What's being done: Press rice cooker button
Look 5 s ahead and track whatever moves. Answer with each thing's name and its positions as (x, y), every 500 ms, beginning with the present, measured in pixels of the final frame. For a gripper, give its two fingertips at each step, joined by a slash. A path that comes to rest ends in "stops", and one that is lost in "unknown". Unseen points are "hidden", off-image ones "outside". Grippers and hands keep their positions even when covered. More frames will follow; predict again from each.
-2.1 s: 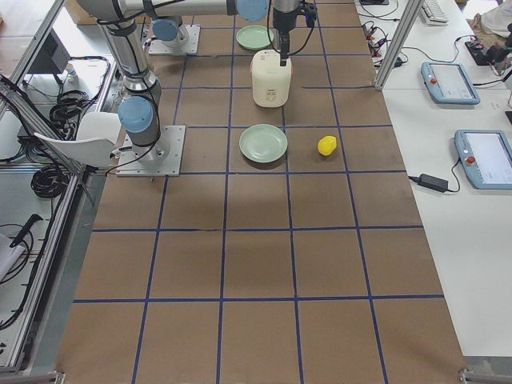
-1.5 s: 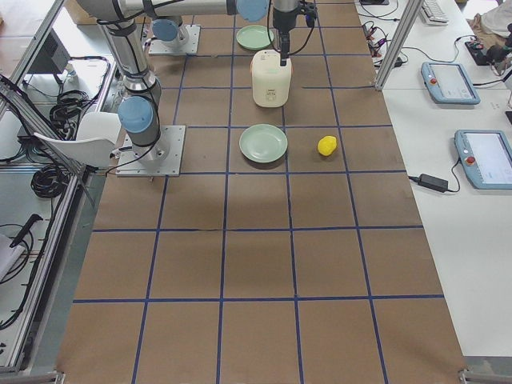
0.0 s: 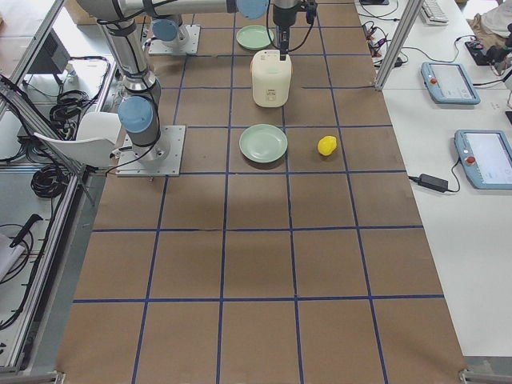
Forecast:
robot's right gripper: (282, 46)/(283, 60) (279, 51)/(279, 53) (275, 46)/(275, 46) (276, 46)/(276, 46) (275, 47)/(275, 47) (275, 49)/(275, 49) (274, 53)/(274, 53) (272, 62)/(272, 62) (269, 67)/(269, 67) (270, 68)/(270, 69) (274, 69)/(274, 69)

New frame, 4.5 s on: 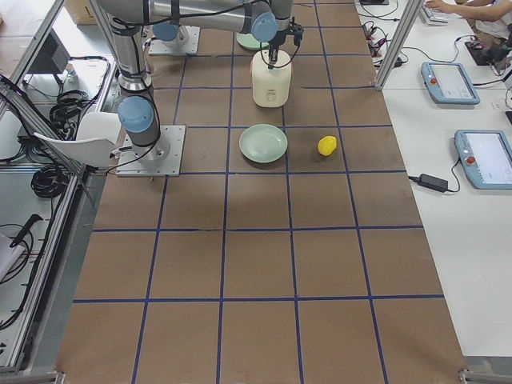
cream rice cooker: (271, 78) (271, 78) (271, 78) (271, 78) (271, 78) (271, 74) (271, 69) stops
robot's right gripper: (270, 68)/(270, 69) (274, 69)/(274, 69) (274, 70)/(274, 70) (274, 71)/(274, 71) (273, 72)/(273, 72) (275, 66)/(275, 67) (284, 45)/(284, 52) (289, 38)/(289, 53) (285, 47)/(285, 62) (285, 46)/(285, 62) (280, 47)/(280, 62)

